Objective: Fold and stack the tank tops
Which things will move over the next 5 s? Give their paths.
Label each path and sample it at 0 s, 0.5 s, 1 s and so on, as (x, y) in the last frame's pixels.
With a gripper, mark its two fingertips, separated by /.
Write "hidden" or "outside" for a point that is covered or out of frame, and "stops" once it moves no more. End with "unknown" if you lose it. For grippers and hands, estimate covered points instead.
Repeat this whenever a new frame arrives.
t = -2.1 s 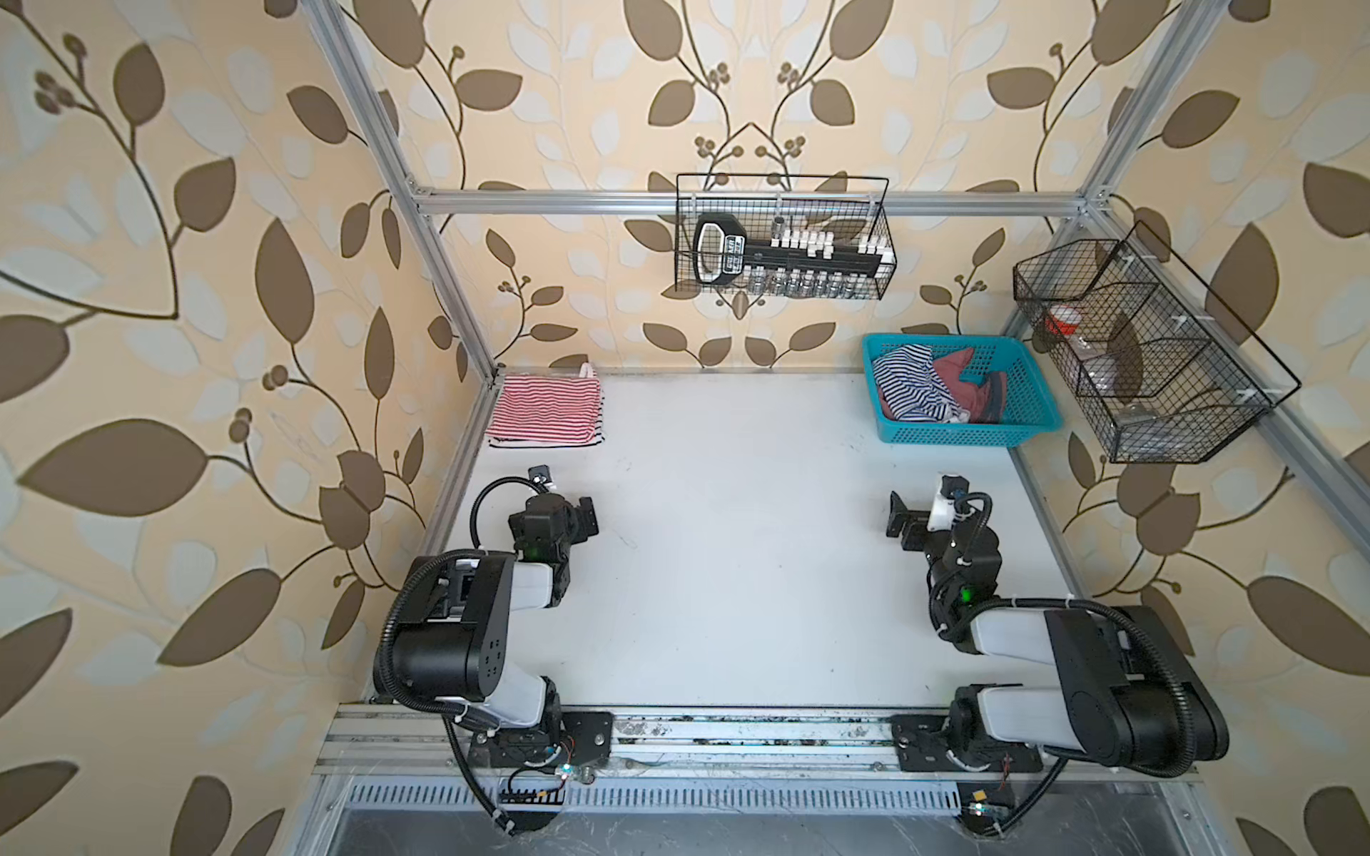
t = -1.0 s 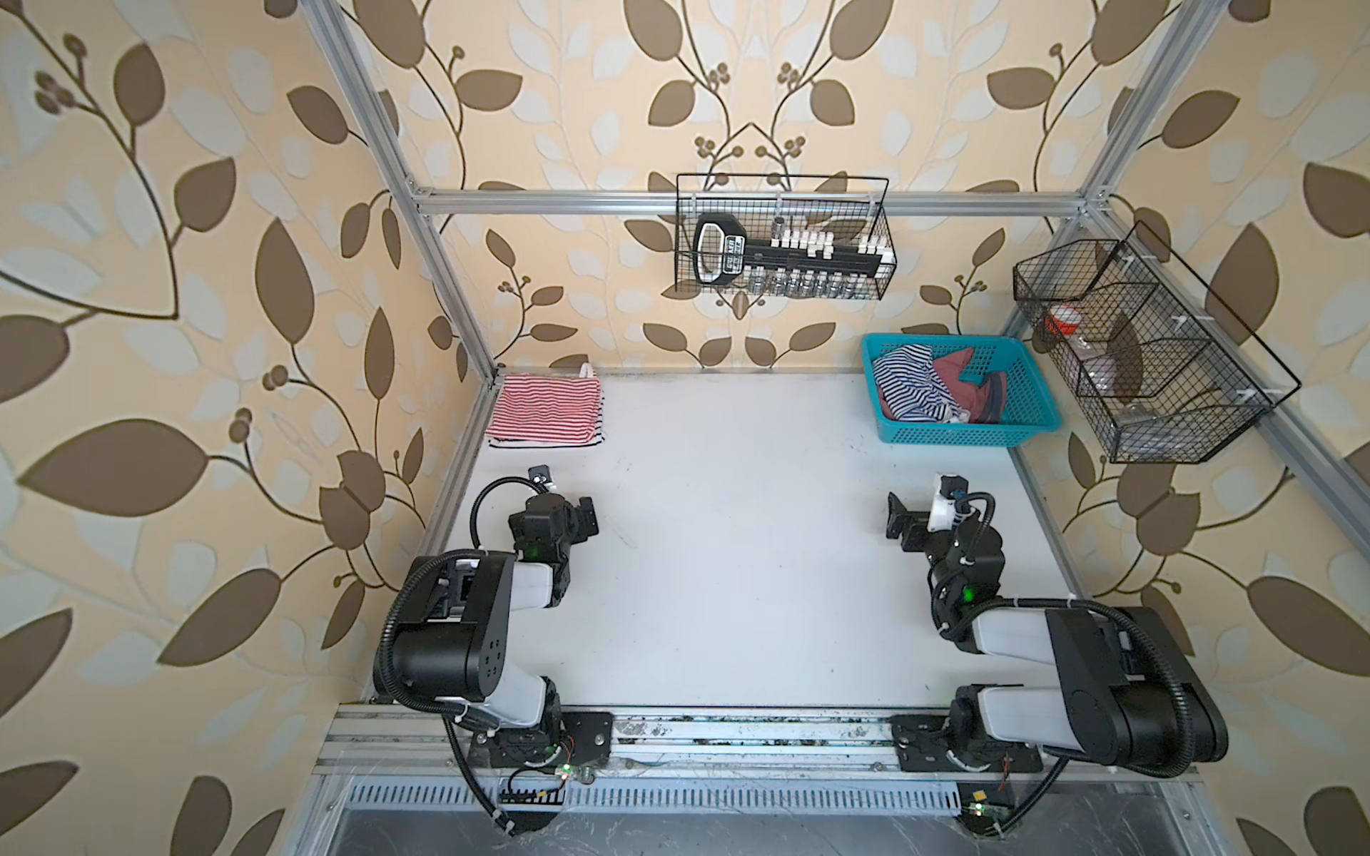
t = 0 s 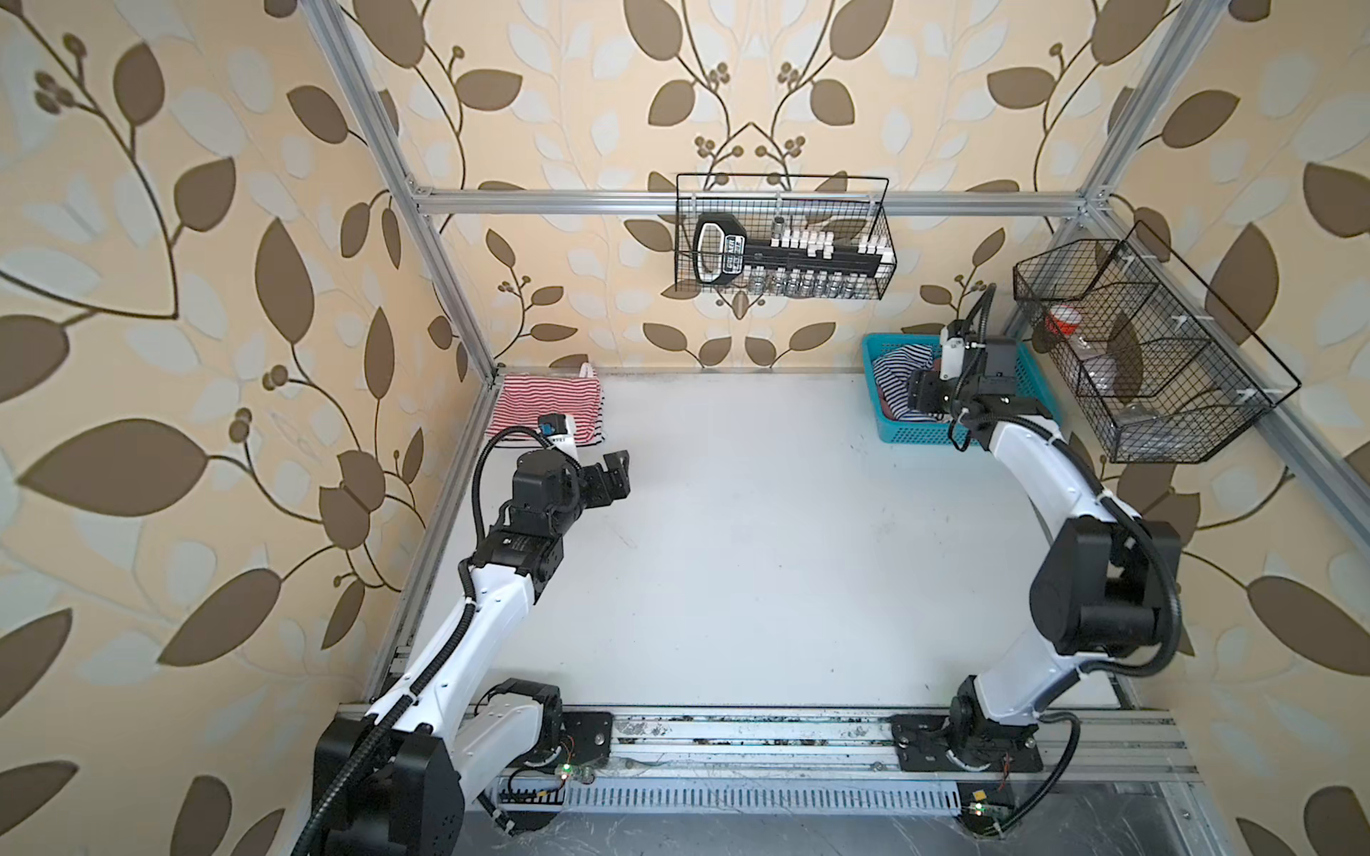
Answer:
navy and white striped tank top: (914, 385) (914, 385) (914, 385) (943, 384) (972, 383) (925, 385) (885, 420) (797, 478) (740, 525) stops
robot's left gripper: (575, 462)/(624, 454) (580, 465)/(628, 456) (578, 469)/(626, 459) (578, 469)/(626, 459) (572, 471)/(622, 460) (572, 468)/(622, 458) (571, 466)/(621, 456) (574, 469)/(621, 458) (570, 478)/(613, 467) (628, 520)/(657, 514) (683, 563)/(715, 566)
robot's right gripper: (909, 383)/(948, 385) (887, 398)/(914, 402) (892, 406)/(903, 409) (905, 404)/(905, 404) (963, 313)/(964, 313) (993, 271)/(993, 271) (925, 295)/(926, 295) (785, 434)/(786, 434) (692, 545)/(703, 540) (753, 528)/(765, 524) (749, 568)/(766, 563)

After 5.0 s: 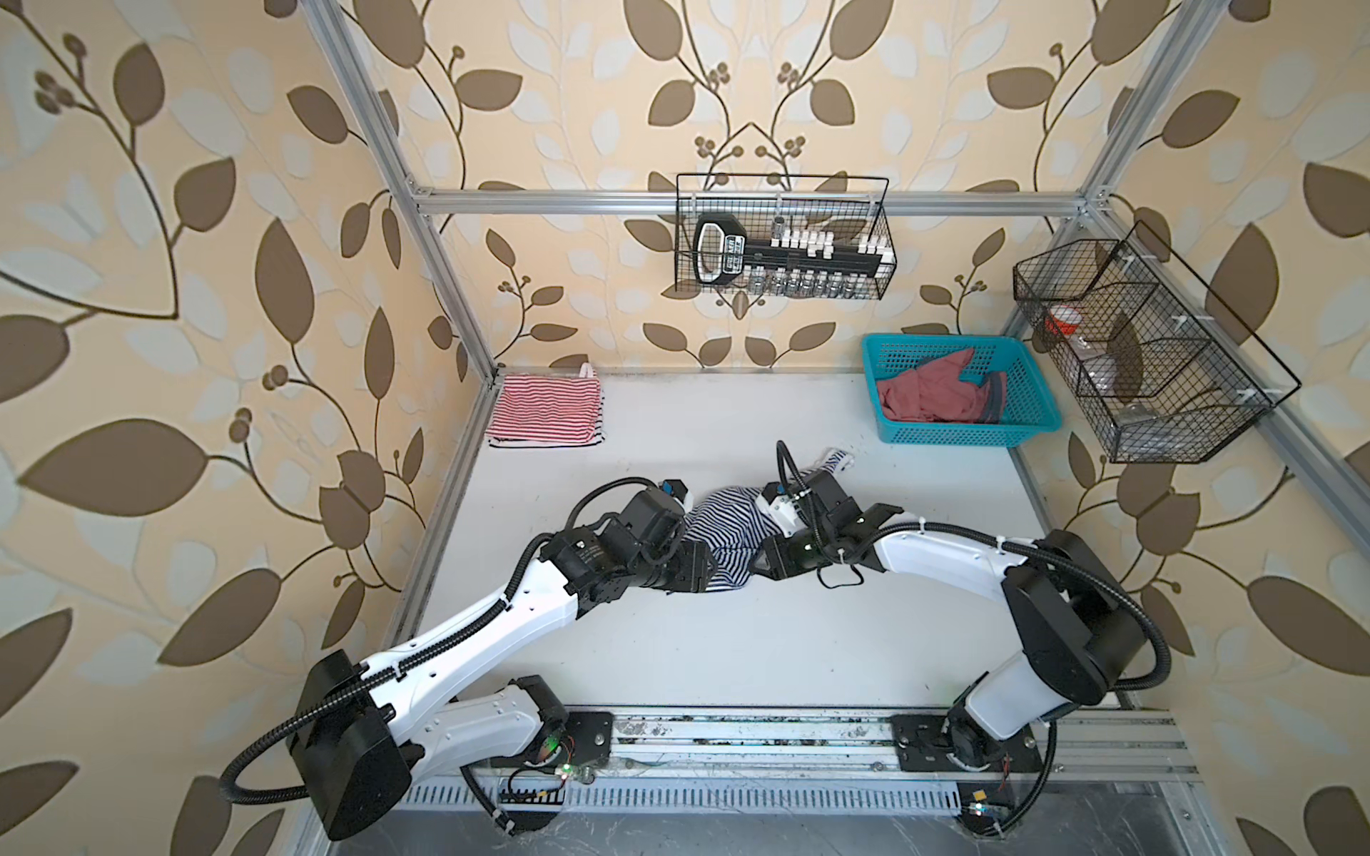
navy and white striped tank top: (739, 529) (739, 529) (736, 533) (731, 536) (730, 537) (730, 537) (732, 534) (734, 529) (745, 522) (753, 515) (767, 474)
robot's left gripper: (683, 563)/(715, 566) (693, 587)/(725, 590) (666, 588)/(700, 588) (664, 588)/(695, 588) (697, 600)/(723, 602) (695, 606)/(719, 606) (700, 601)/(717, 601) (707, 604)/(708, 604) (682, 556)/(683, 556) (634, 515)/(635, 515) (667, 427)/(668, 427)
robot's right gripper: (749, 568)/(766, 563) (745, 557)/(745, 557) (718, 595)/(718, 595) (714, 577)/(730, 577) (748, 563)/(756, 560) (731, 584)/(744, 578) (714, 570)/(730, 563) (715, 561)/(715, 561) (741, 503)/(741, 503) (805, 486)/(806, 486) (847, 444)/(847, 444)

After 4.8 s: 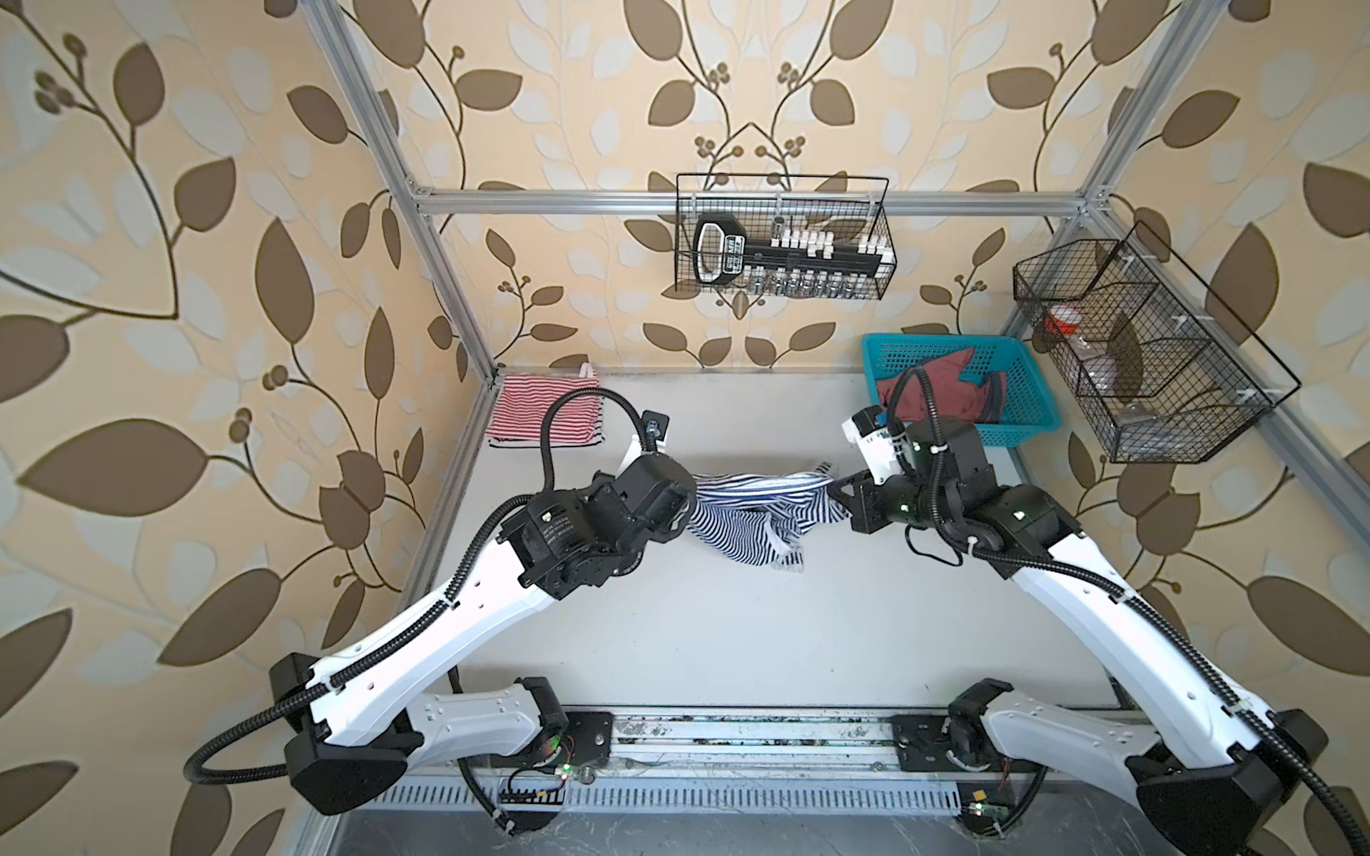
navy and white striped tank top: (756, 514) (784, 415) (796, 400) (800, 488) (801, 535) (768, 539) (768, 532) (767, 529) (766, 529) (764, 530) (747, 540)
robot's left gripper: (643, 479)/(644, 480) (662, 320)/(663, 321) (670, 348)/(671, 349) (656, 383)/(657, 383) (694, 420)/(694, 421) (679, 419)/(680, 419) (679, 403)/(680, 403) (638, 376)/(671, 377) (704, 468)/(704, 468) (688, 529)/(689, 529) (676, 514)/(677, 514)
robot's right gripper: (829, 489)/(829, 489) (873, 338)/(873, 338) (913, 329)/(913, 329) (965, 363)/(965, 362) (896, 384)/(896, 384) (811, 412)/(812, 412) (796, 396)/(802, 397) (802, 409)/(819, 411) (818, 482)/(822, 482) (810, 505)/(810, 505) (807, 540)/(807, 540)

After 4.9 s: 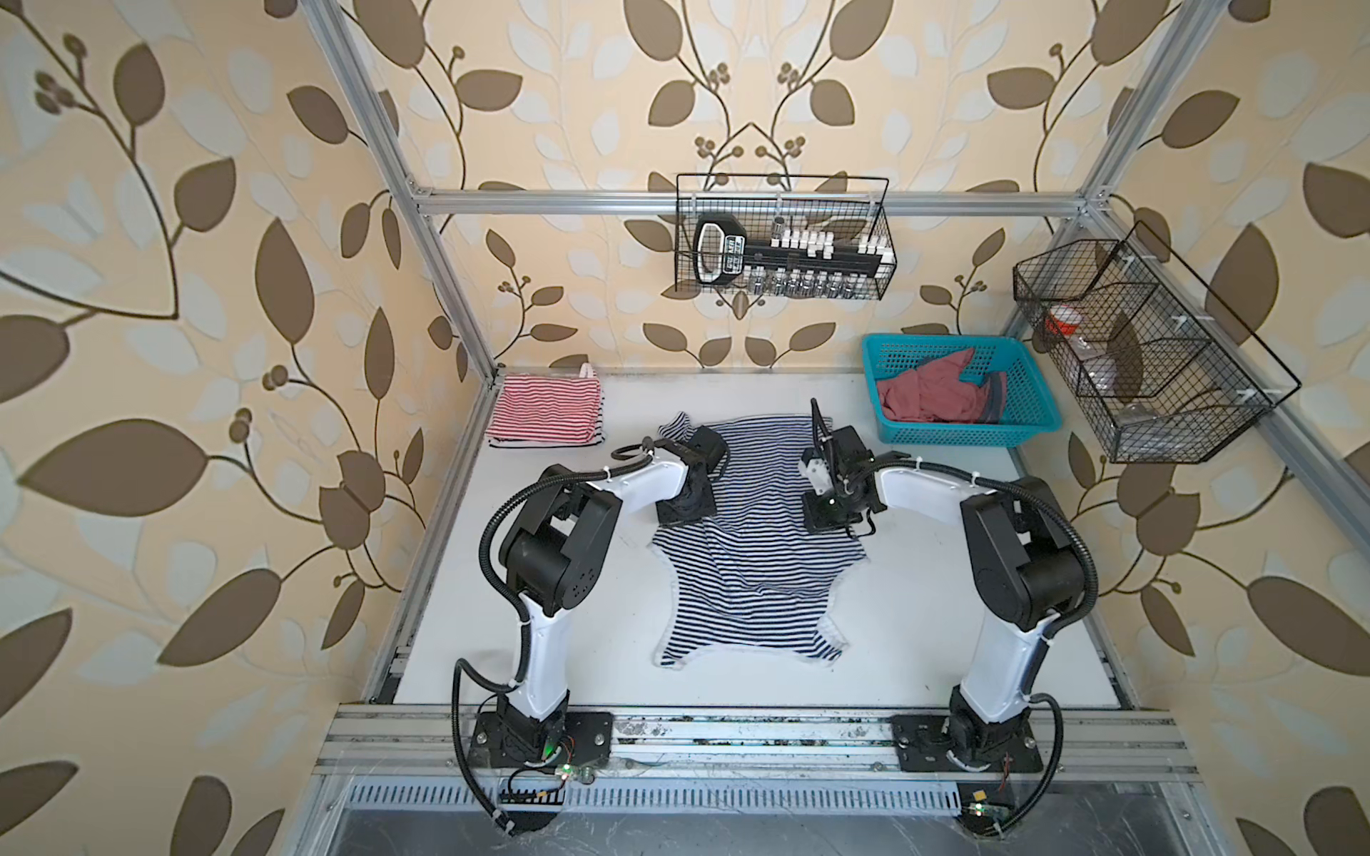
navy and white striped tank top: (753, 535) (721, 559) (720, 560) (719, 561) (719, 562) (722, 565) (725, 565) (726, 567) (726, 567) (730, 563) (730, 545)
robot's left gripper: (685, 517)/(685, 517) (664, 494)/(664, 494) (679, 466)/(679, 466) (682, 426)/(683, 426) (701, 472)/(702, 472) (696, 464)/(697, 464) (717, 453)/(718, 453) (703, 429)/(705, 429) (653, 492)/(654, 492) (667, 495)/(668, 495) (683, 470)/(683, 470)
robot's right gripper: (806, 527)/(807, 527) (773, 613)/(773, 613) (712, 637)/(716, 637) (773, 516)/(779, 516) (784, 527)/(784, 527) (800, 559)/(800, 559) (815, 585)/(816, 585) (812, 502)/(815, 502) (798, 489)/(799, 489) (810, 483)/(811, 483) (815, 465)/(815, 465)

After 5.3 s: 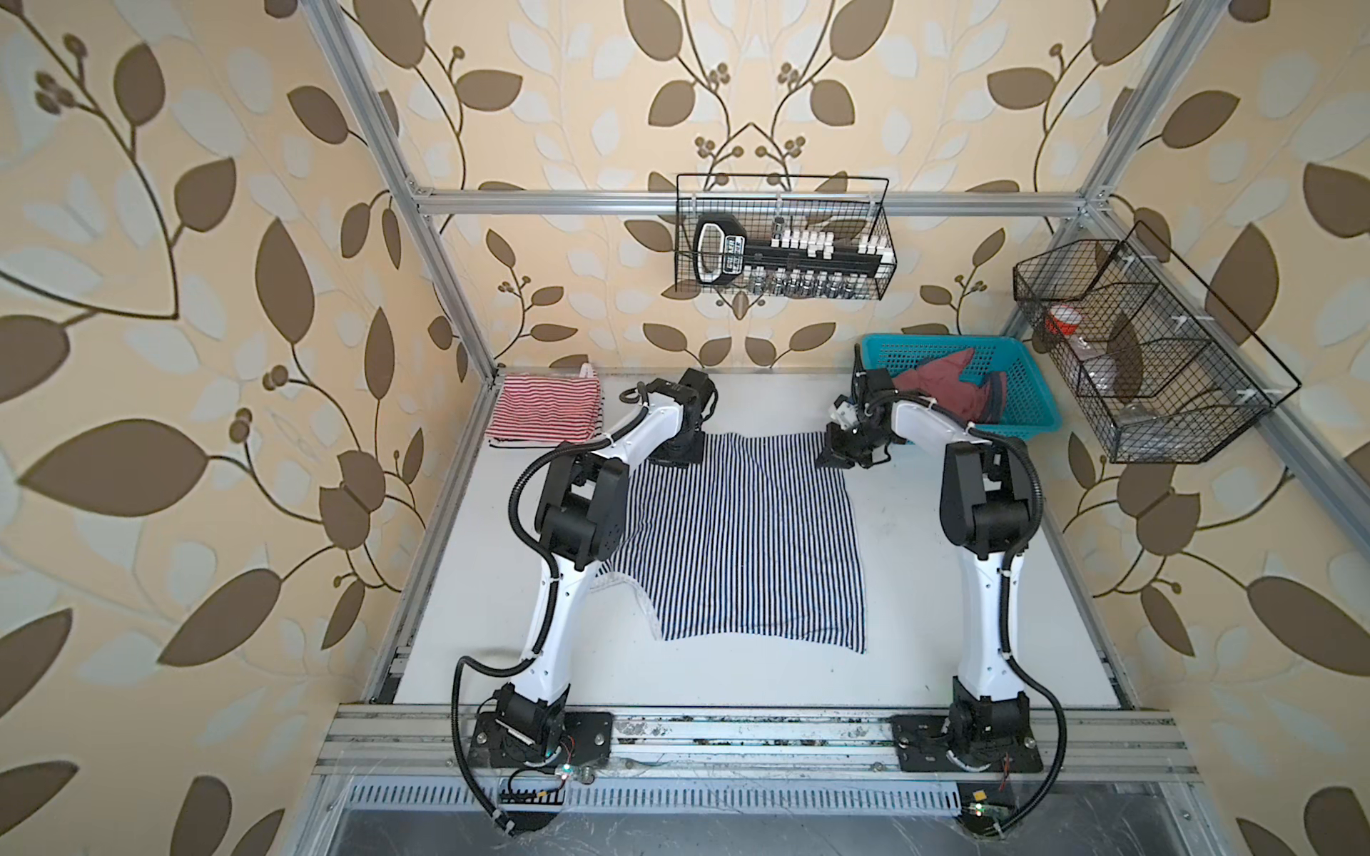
robot's left gripper: (674, 462)/(679, 463) (602, 482)/(604, 482) (578, 541)/(578, 541) (581, 570)/(582, 570) (566, 582)/(567, 582) (564, 570)/(565, 569) (601, 506)/(609, 504) (658, 616)/(666, 616) (654, 640)/(669, 640) stops
robot's right gripper: (817, 462)/(817, 462) (813, 527)/(813, 527) (821, 600)/(821, 600) (818, 608)/(818, 608) (819, 606)/(820, 607) (833, 614)/(836, 614) (843, 595)/(856, 595) (872, 634)/(885, 636) (872, 647)/(888, 650) stops

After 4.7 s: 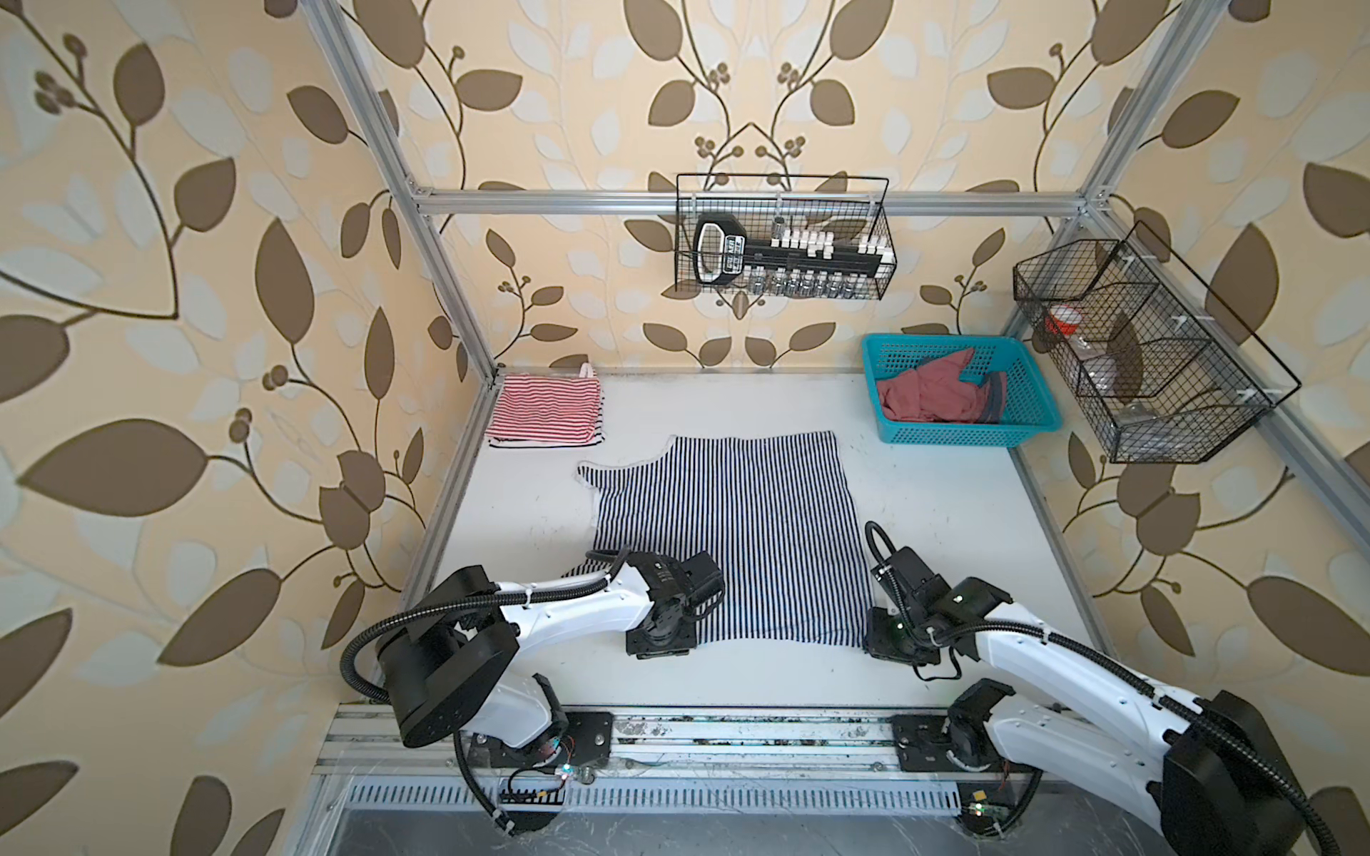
robot's left gripper: (655, 646)/(675, 644) (661, 646)/(676, 644) (673, 644)/(676, 644) (667, 645)/(668, 645) (675, 615)/(676, 615) (668, 589)/(669, 589) (668, 565)/(669, 565) (666, 554)/(667, 554) (671, 552)/(672, 552) (677, 539)/(678, 539) (669, 528)/(687, 529)
robot's right gripper: (866, 647)/(885, 650) (867, 649)/(882, 651) (871, 650)/(875, 651) (874, 640)/(875, 640) (871, 609)/(872, 609) (869, 584)/(869, 584) (863, 558)/(864, 558) (859, 548)/(860, 548) (856, 548)/(856, 548) (858, 542)/(858, 542) (856, 522)/(863, 524)

